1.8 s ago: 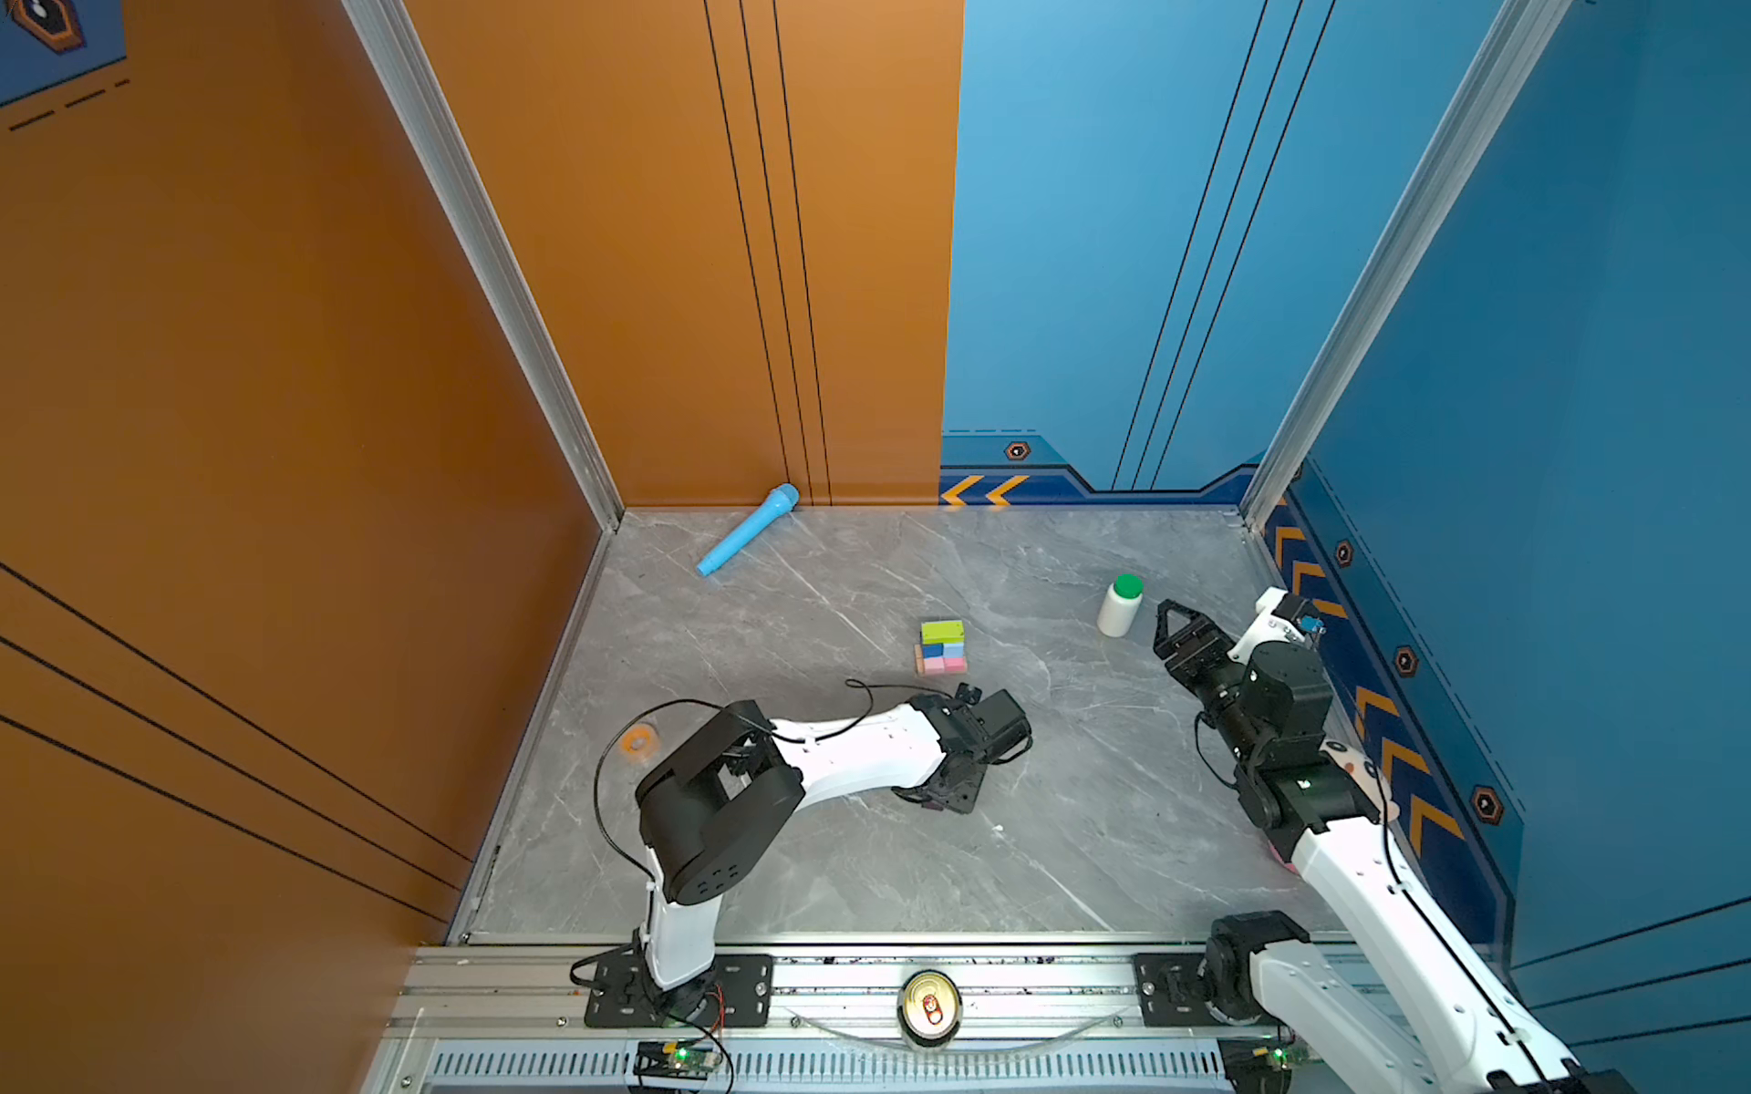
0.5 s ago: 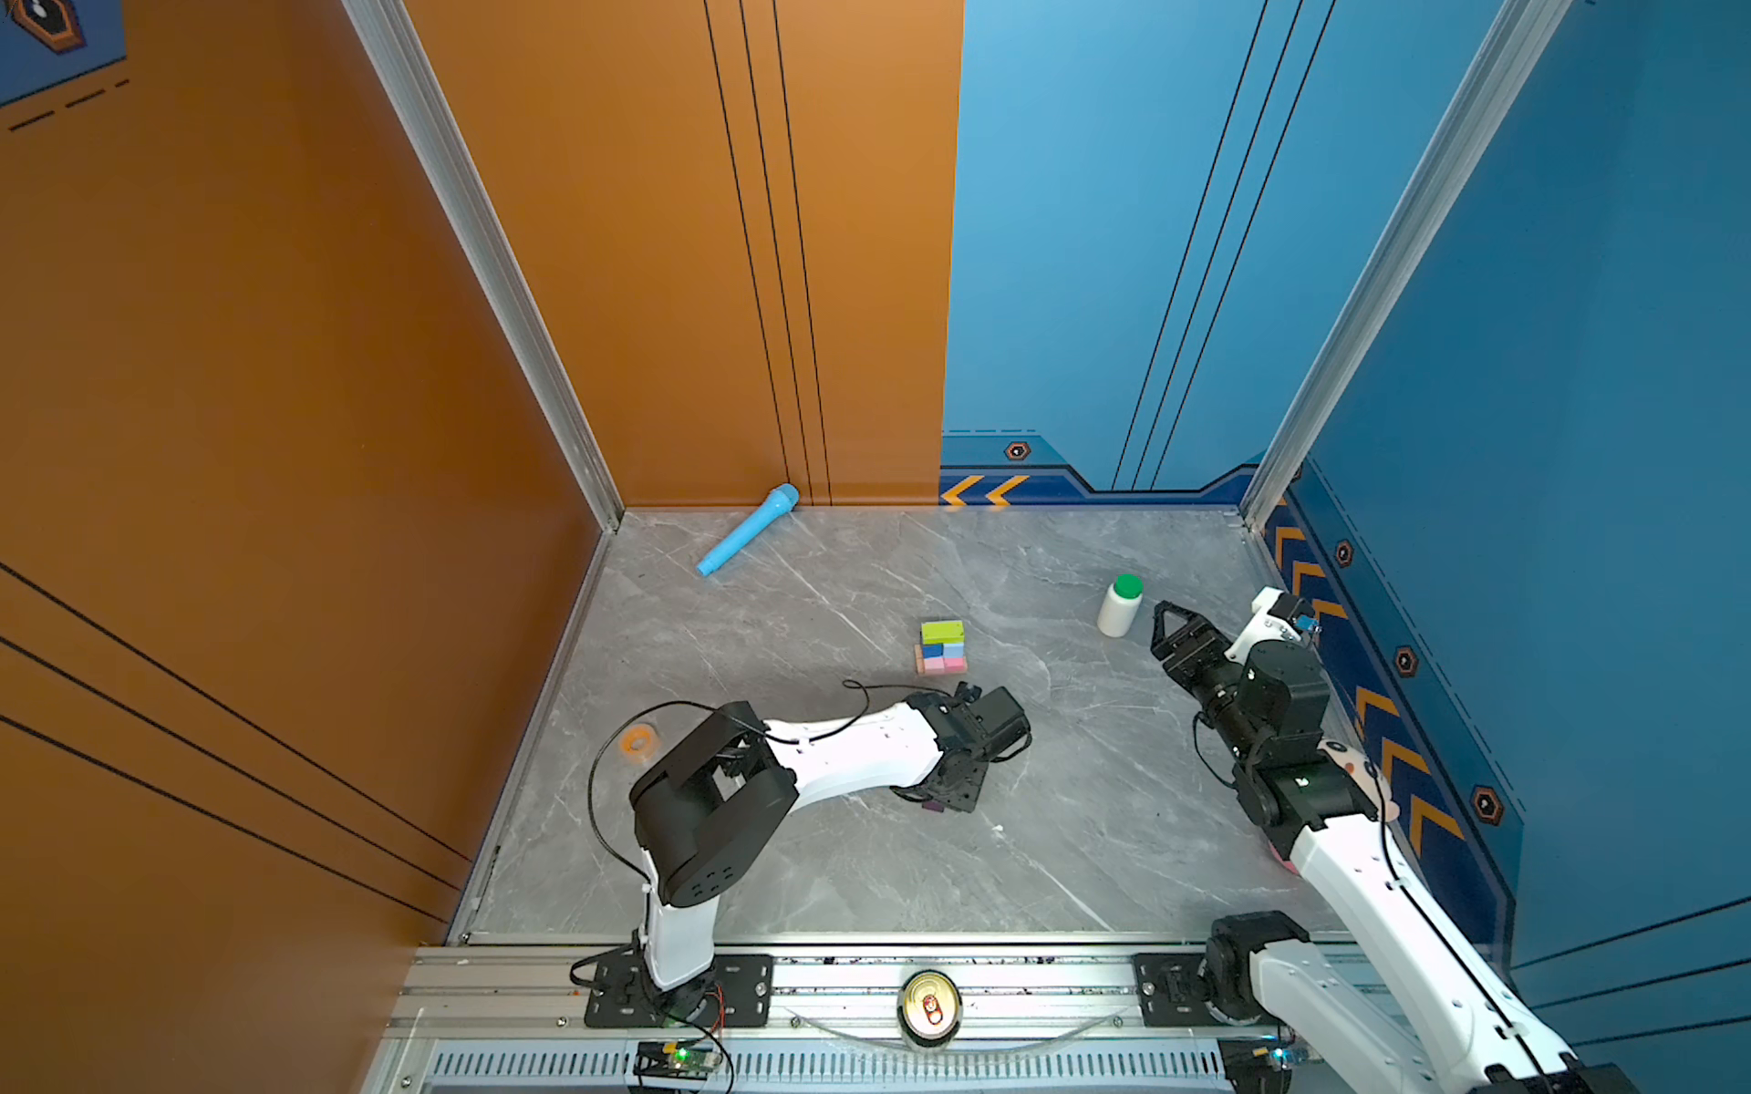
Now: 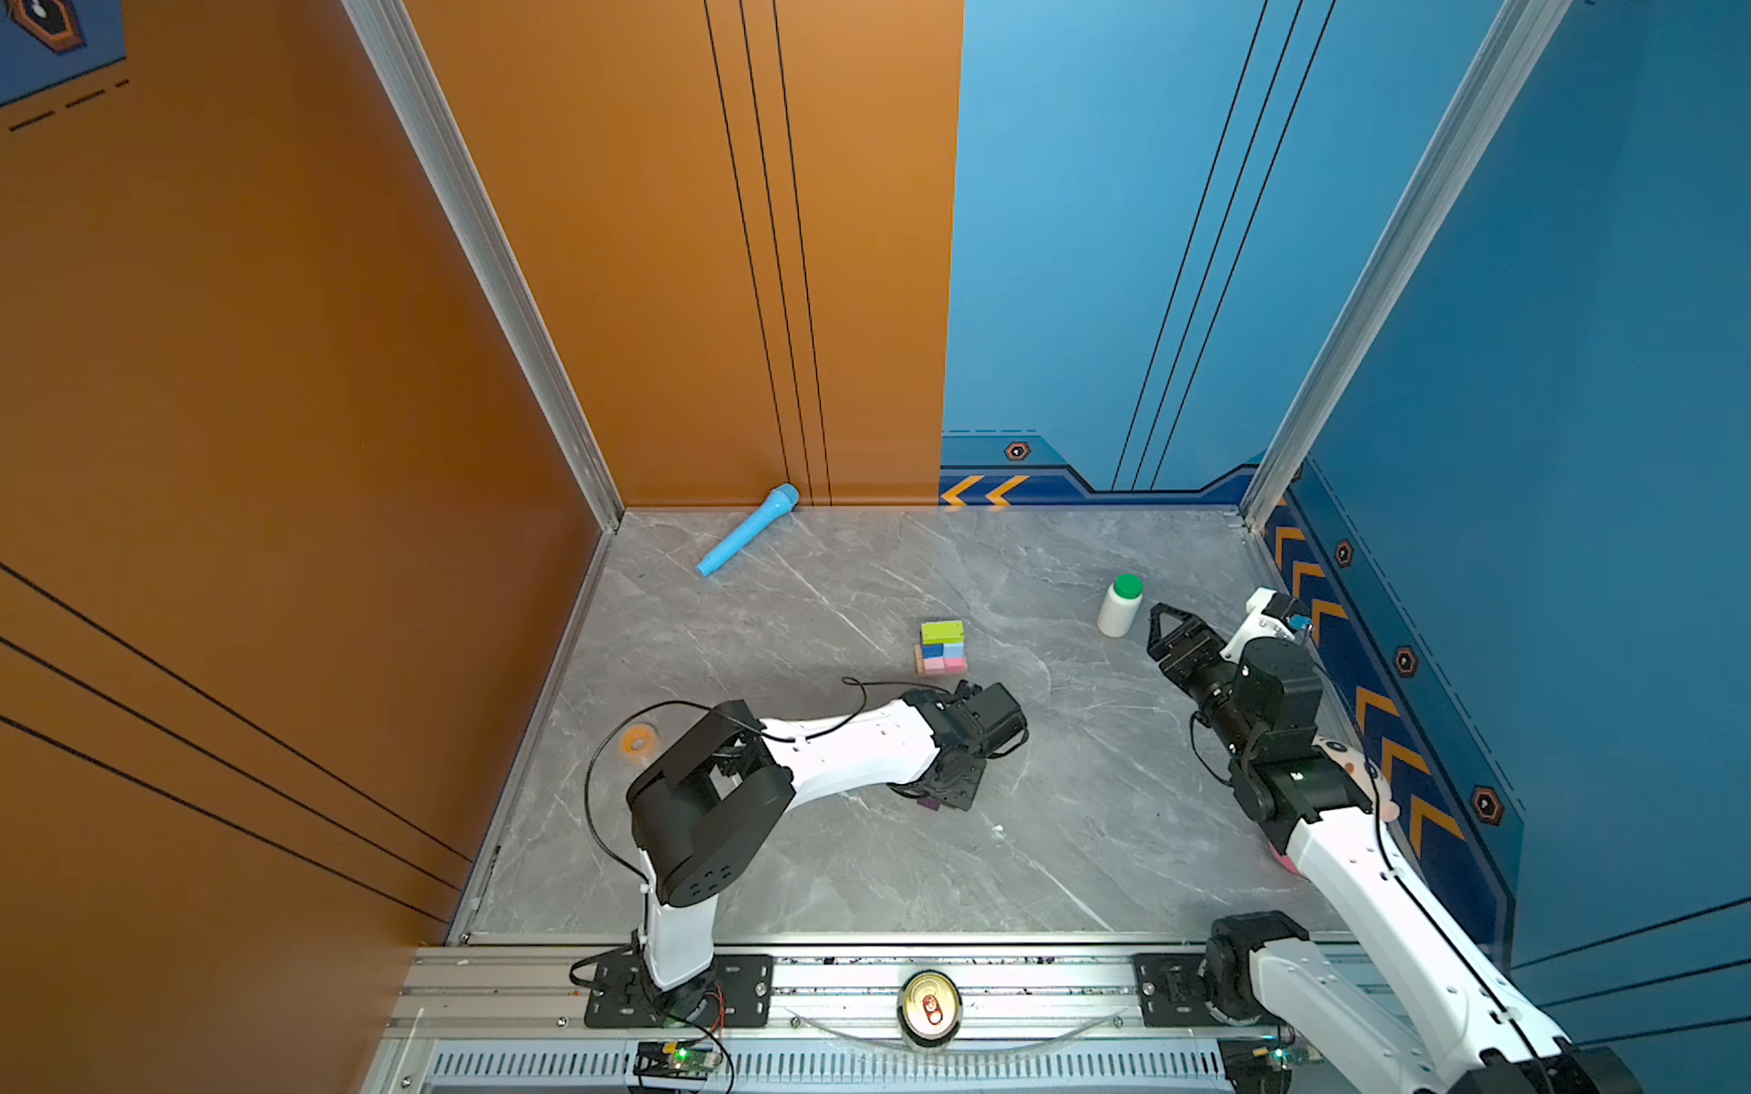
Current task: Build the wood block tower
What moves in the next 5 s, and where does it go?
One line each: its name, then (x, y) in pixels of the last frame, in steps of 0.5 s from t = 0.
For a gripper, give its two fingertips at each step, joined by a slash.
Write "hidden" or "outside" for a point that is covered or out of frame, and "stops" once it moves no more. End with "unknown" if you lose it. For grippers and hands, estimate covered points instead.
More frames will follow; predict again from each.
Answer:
robot's left gripper: (927, 775)/(947, 783) (921, 743)/(940, 754) (938, 667)/(954, 683) (937, 624)/(949, 641) (946, 600)/(955, 616) stops

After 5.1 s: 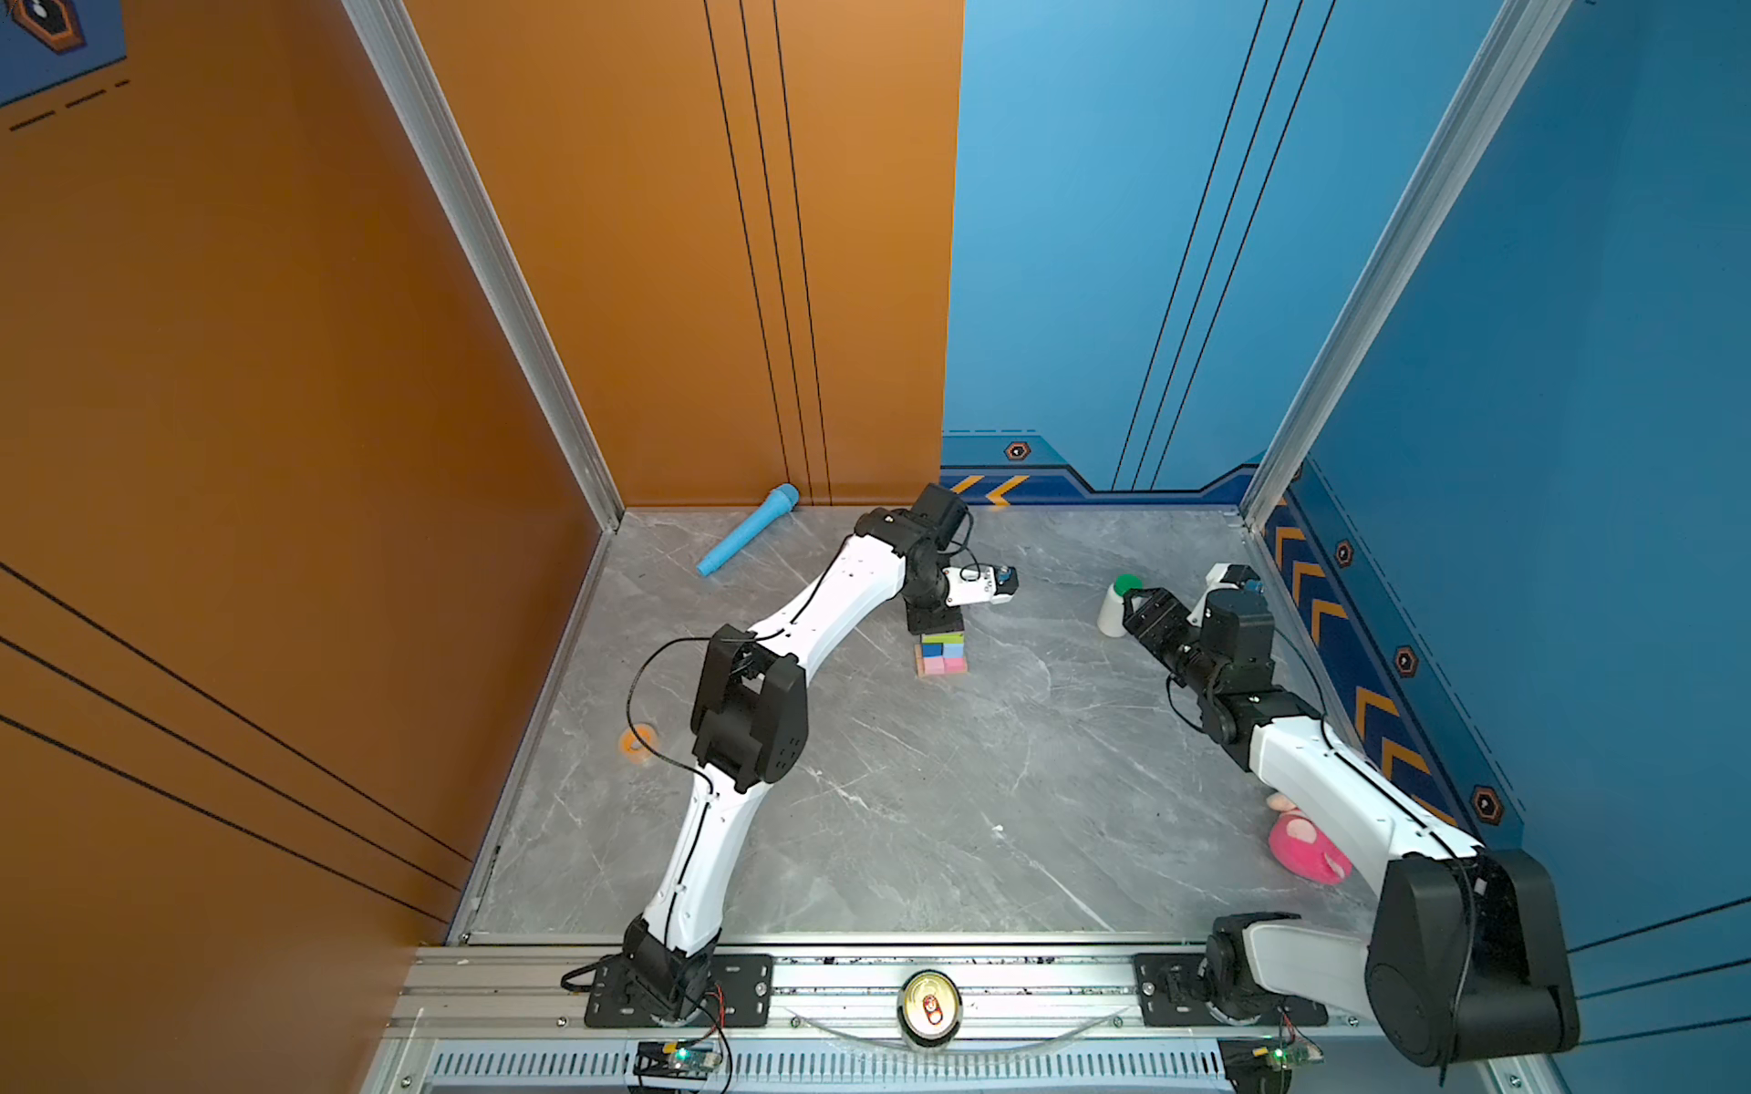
robot's left gripper: (949, 611)/(952, 629) (946, 612)/(948, 630) (946, 610)/(948, 632) (946, 599)/(951, 638) (957, 583)/(962, 631) (932, 550)/(944, 566) (884, 635)/(884, 635) (901, 635)/(901, 635) (912, 623)/(913, 623) stops
robot's right gripper: (1128, 594)/(1157, 621) (1126, 595)/(1155, 623) (1126, 592)/(1155, 620) (1126, 592)/(1155, 620) (1123, 592)/(1152, 619) (1102, 593)/(1129, 615) (1069, 592)/(1092, 607) (1059, 600)/(1074, 610) (1068, 596)/(1084, 607) stops

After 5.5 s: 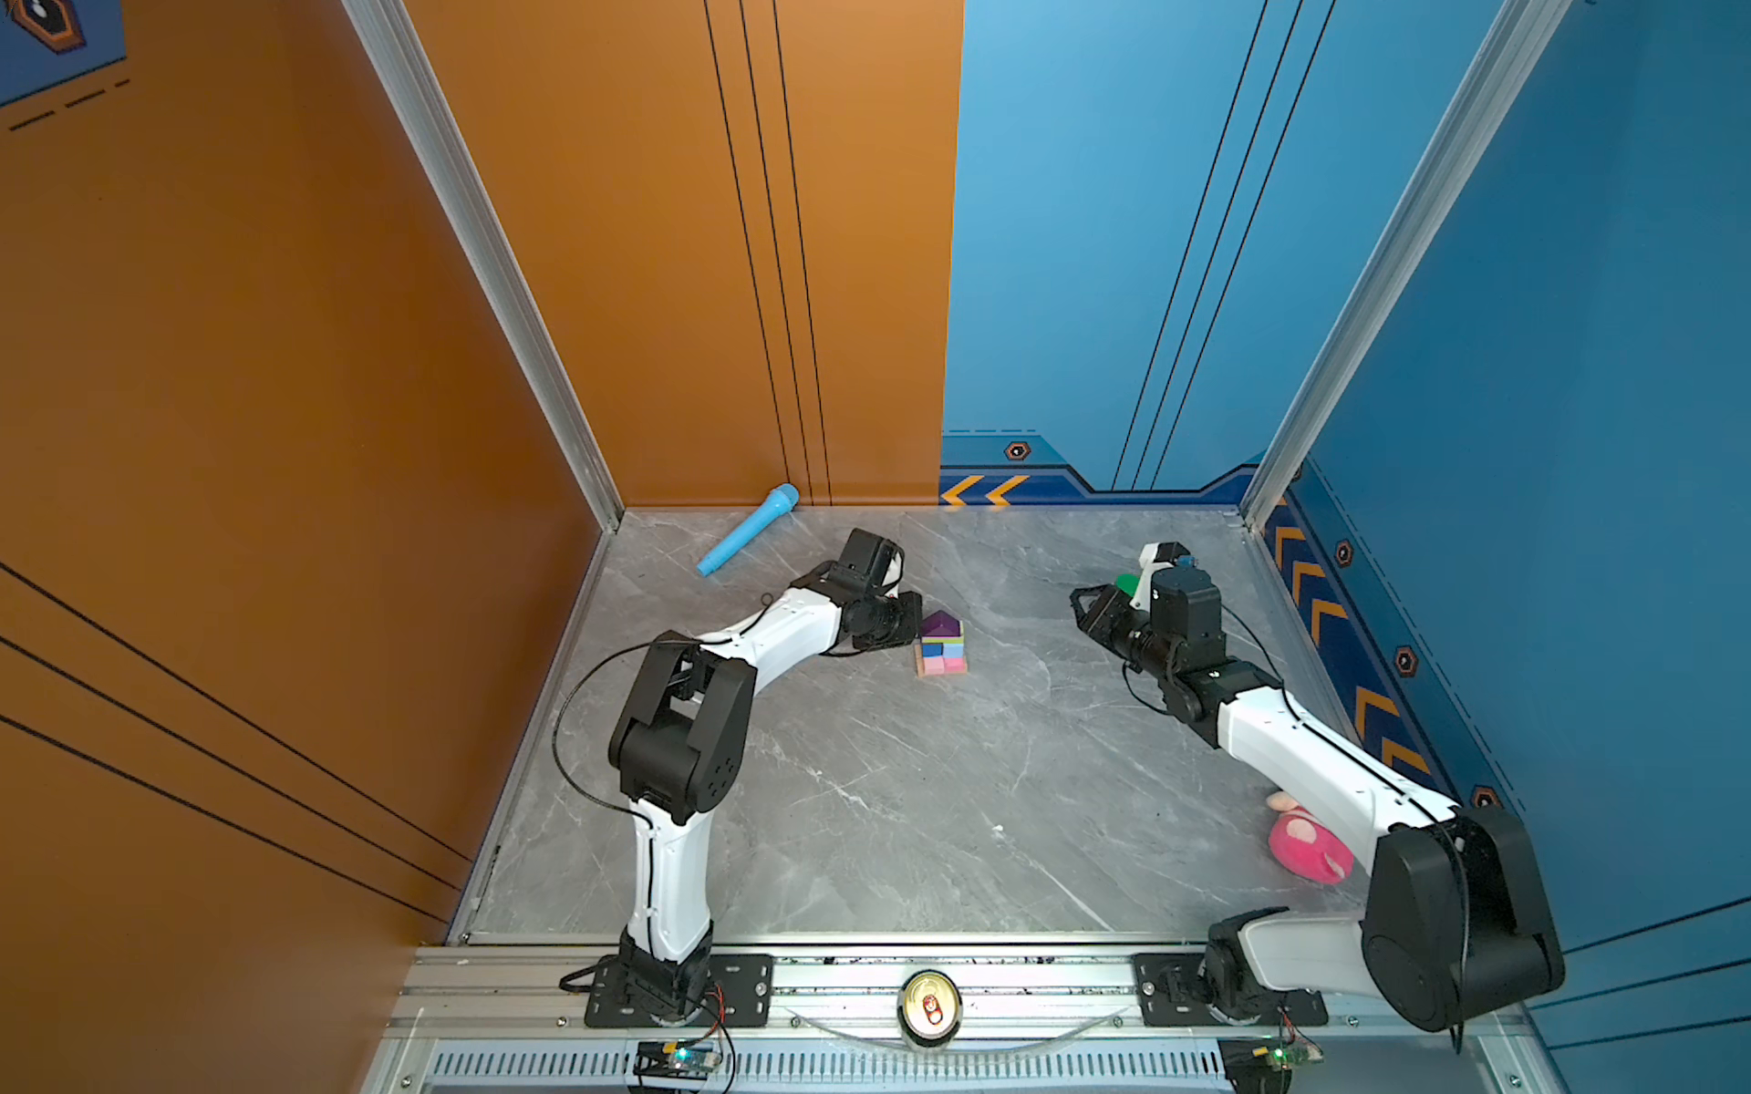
robot's left gripper: (921, 631)/(921, 631) (917, 636)/(917, 636) (918, 630)/(918, 630) (920, 632)/(921, 632) (921, 632)/(921, 632) (924, 635)/(924, 635) (913, 635)/(914, 635) (894, 634)/(894, 634) stops
robot's right gripper: (1074, 594)/(1090, 606) (1073, 595)/(1090, 606) (1075, 594)/(1091, 606) (1075, 594)/(1092, 605) (1076, 593)/(1093, 605) (1076, 593)/(1093, 605) (1073, 594)/(1092, 608) (1037, 612)/(1039, 613) (990, 618)/(991, 618) (972, 611)/(972, 611) (970, 616)/(971, 617)

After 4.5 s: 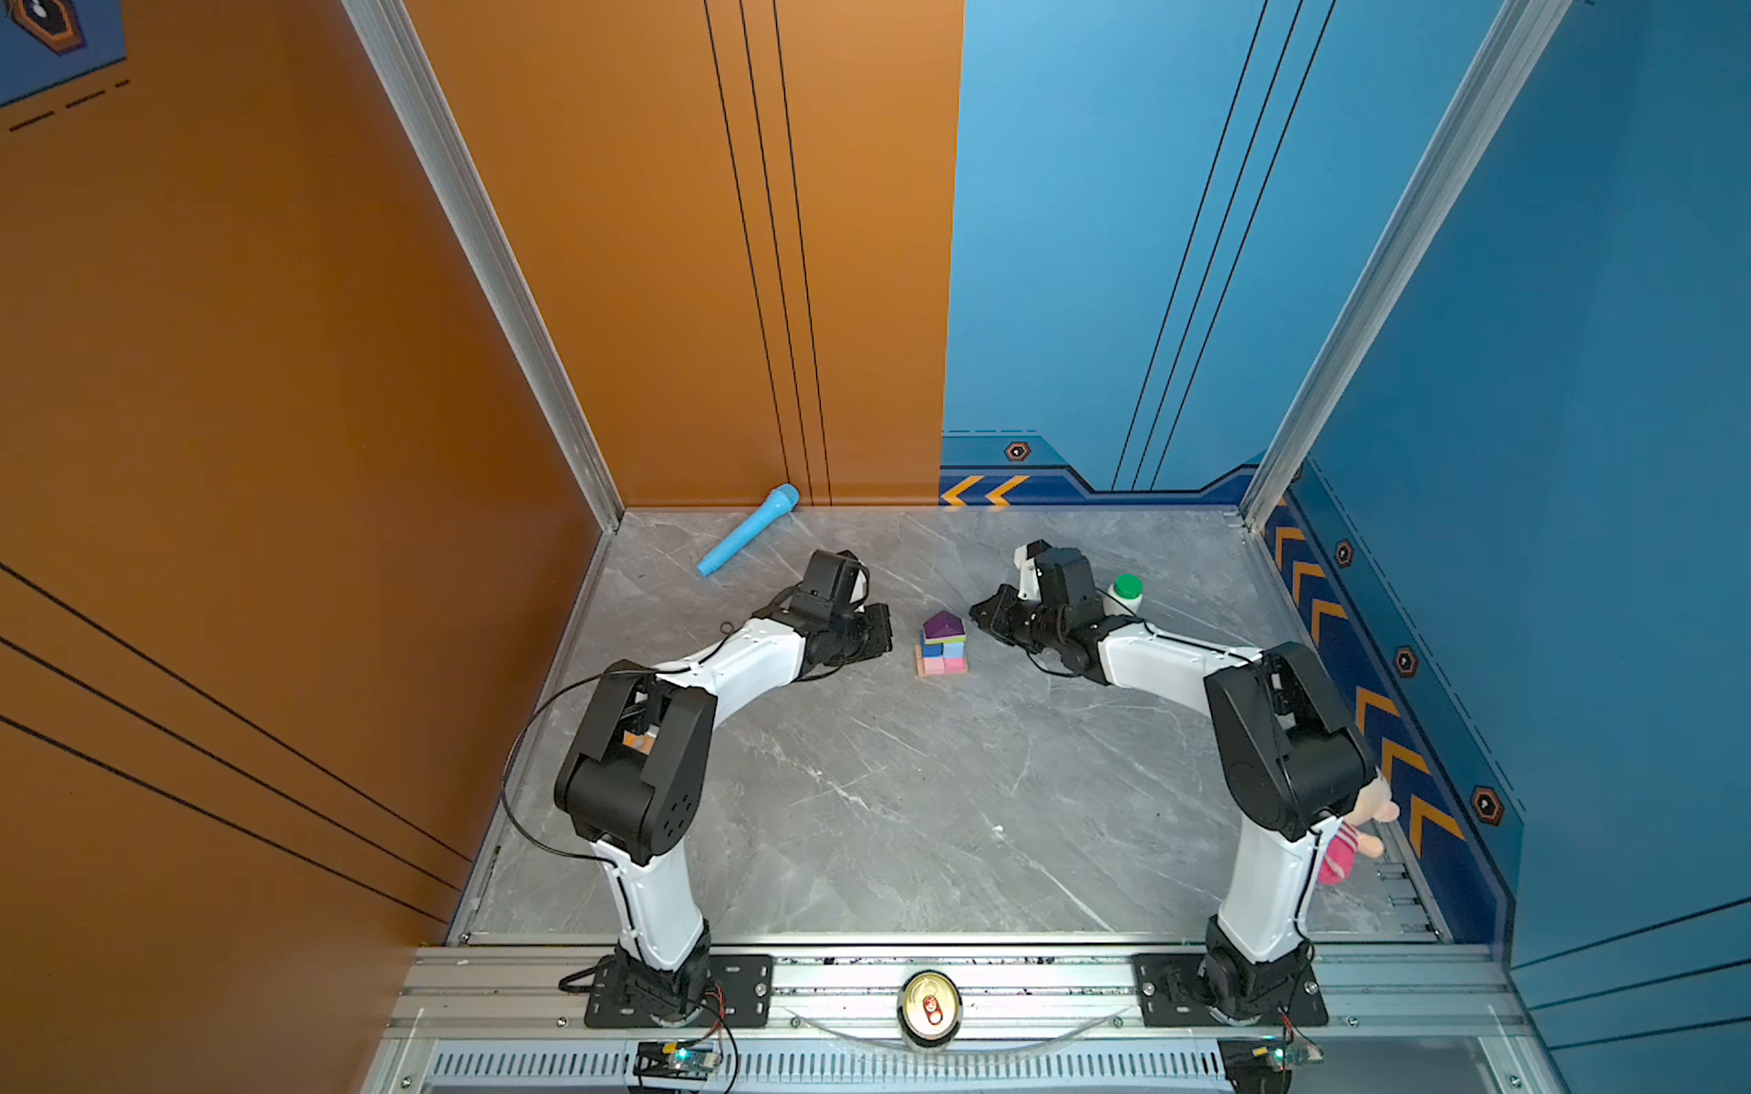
robot's left gripper: (889, 637)/(890, 637) (893, 639)/(893, 639) (893, 639)/(894, 639) (893, 639)/(894, 639) (896, 640)/(896, 640) (897, 641)/(897, 641) (900, 641)/(901, 641) (906, 654)/(907, 654) (919, 651)/(920, 651) stops

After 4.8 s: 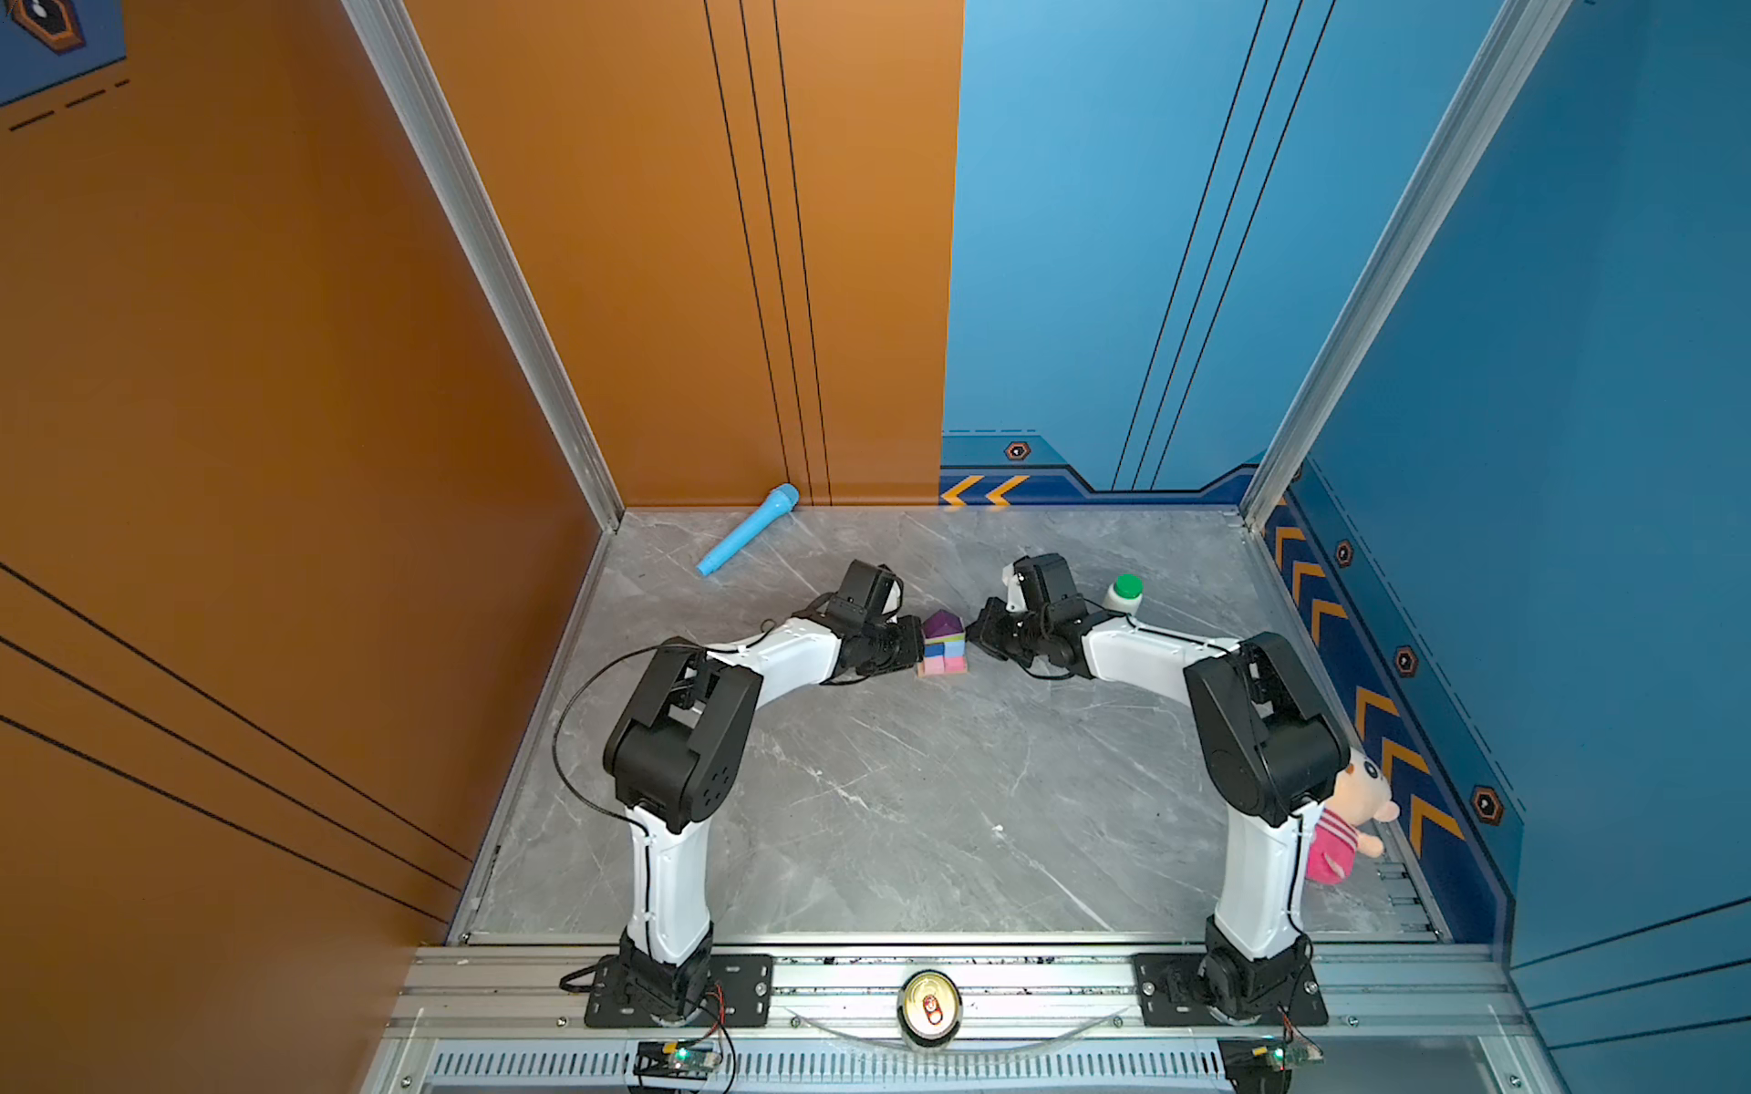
robot's left gripper: (923, 652)/(923, 652) (919, 656)/(920, 656) (915, 655)/(915, 655) (911, 644)/(912, 644) (856, 628)/(856, 628) (760, 649)/(764, 648) (698, 691)/(733, 684) (660, 700)/(732, 689) (686, 680)/(754, 681) (704, 673)/(767, 679) (694, 653)/(758, 653)
robot's right gripper: (965, 633)/(966, 633) (965, 633)/(966, 634) (966, 636)/(967, 636) (966, 636)/(967, 636) (1000, 626)/(1001, 626) (1082, 615)/(1083, 615) (1160, 636)/(1206, 657) (1161, 658)/(1232, 678) (1137, 661)/(1206, 667) stops

